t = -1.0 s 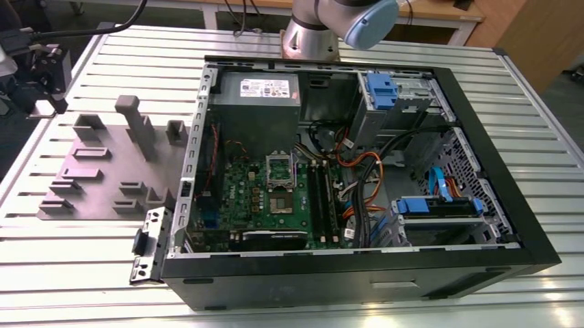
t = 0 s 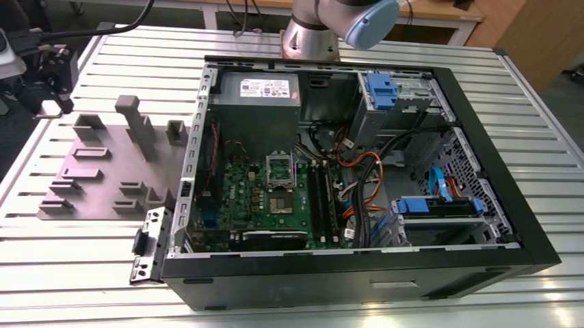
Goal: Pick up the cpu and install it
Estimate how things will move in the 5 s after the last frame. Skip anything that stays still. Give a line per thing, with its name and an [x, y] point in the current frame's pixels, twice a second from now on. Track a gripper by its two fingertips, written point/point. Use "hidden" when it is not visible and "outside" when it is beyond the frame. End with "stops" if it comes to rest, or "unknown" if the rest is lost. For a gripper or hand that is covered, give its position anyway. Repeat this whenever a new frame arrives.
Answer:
silver square CPU: [49, 108] [47, 105] [45, 102] [43, 99] [41, 96] [39, 94] [41, 93] [45, 92] [50, 92] [57, 92] [64, 92]
gripper: [73, 117]/[45, 117] [73, 116]/[44, 116] [70, 112]/[41, 112] [67, 108]/[38, 108] [65, 105]/[35, 105] [63, 102]/[33, 102] [63, 101]/[33, 101] [69, 101]/[39, 101] [75, 101]/[45, 101] [81, 101]/[52, 101] [88, 101]/[58, 101]

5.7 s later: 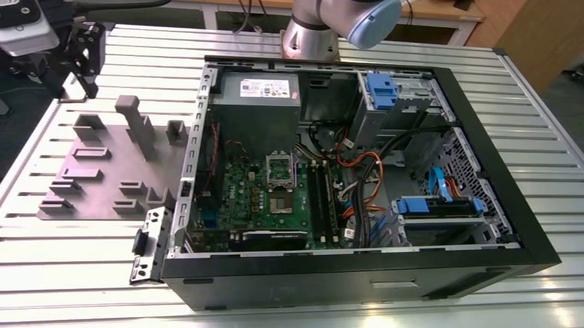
silver square CPU: [73, 92] [76, 91] [79, 91] [81, 90] [83, 89] [88, 89] [94, 89] [100, 89] [105, 89] [110, 89] [115, 90]
gripper: [97, 101]/[67, 101] [101, 101]/[72, 101] [100, 99]/[71, 99] [101, 97]/[71, 97] [106, 97]/[76, 97] [111, 97]/[82, 97] [116, 97]/[87, 97] [122, 97]/[92, 97] [126, 97]/[97, 97] [131, 97]/[102, 97] [136, 97]/[107, 97]

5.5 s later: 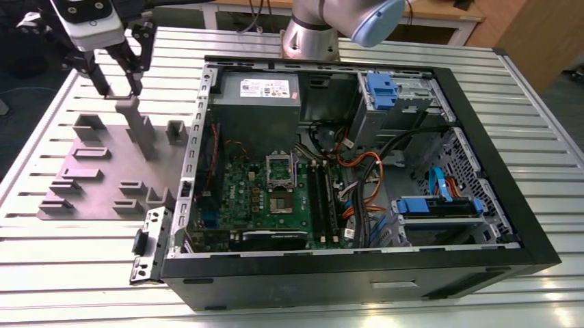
silver square CPU: [120, 90] [124, 90] [129, 90] [133, 90] [137, 90] [143, 91] [149, 91] [153, 91] [156, 91] [160, 91] [163, 91]
gripper: [140, 97]/[111, 97] [145, 97]/[116, 97] [149, 97]/[120, 97] [154, 97]/[125, 97] [159, 97]/[130, 97] [164, 97]/[135, 97] [168, 97]/[140, 98] [172, 97]/[143, 98] [176, 98]/[147, 98] [179, 98]/[151, 98] [183, 98]/[155, 98]

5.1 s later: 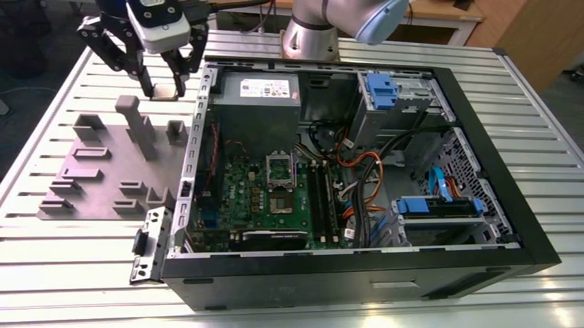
silver square CPU: [164, 91] [169, 92] [174, 92] [179, 92] [179, 94] [180, 96] [181, 97] [185, 98] [190, 98] stops
gripper: [184, 98]/[156, 98] [189, 98]/[160, 98] [193, 98]/[165, 98] [197, 98]/[169, 98] [198, 100]/[170, 100] [198, 102]/[170, 102] [199, 103]/[171, 103] [204, 104]/[175, 104] [209, 104]/[181, 104] [212, 104]/[184, 104] [214, 104]/[186, 104]

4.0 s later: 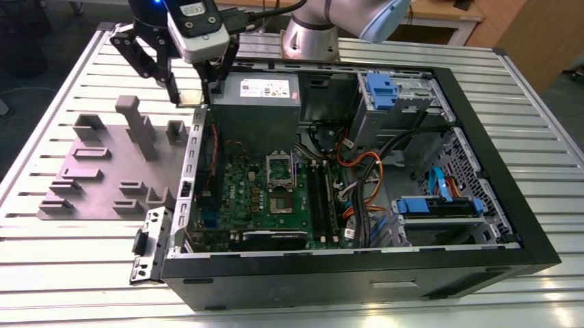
silver square CPU: [190, 98] [192, 99] [193, 99] [195, 99] [197, 99] [201, 99] [203, 99] [205, 99] [207, 100] stops
gripper: [209, 104]/[181, 104] [212, 104]/[184, 104] [214, 104]/[186, 104] [215, 105]/[187, 105] [217, 105]/[189, 105] [219, 105]/[191, 105] [221, 105]/[193, 105] [223, 105]/[195, 105] [225, 105]/[197, 105] [227, 105]/[199, 105] [230, 105]/[202, 105]

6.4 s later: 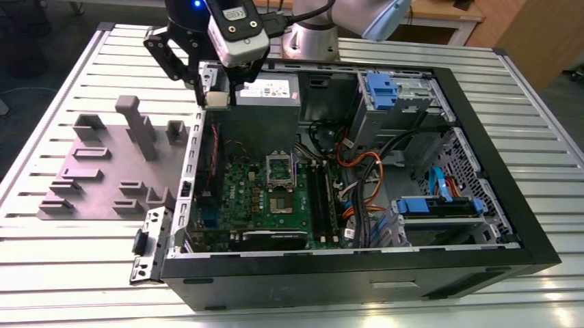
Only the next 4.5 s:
silver square CPU: [217, 100] [218, 100] [223, 101] [232, 101] [236, 102] [238, 104] stops
gripper: [235, 105]/[207, 105] [235, 105]/[207, 105] [239, 106]/[211, 105] [250, 106]/[223, 106] [256, 106]/[228, 106] [256, 110]/[228, 109] stops

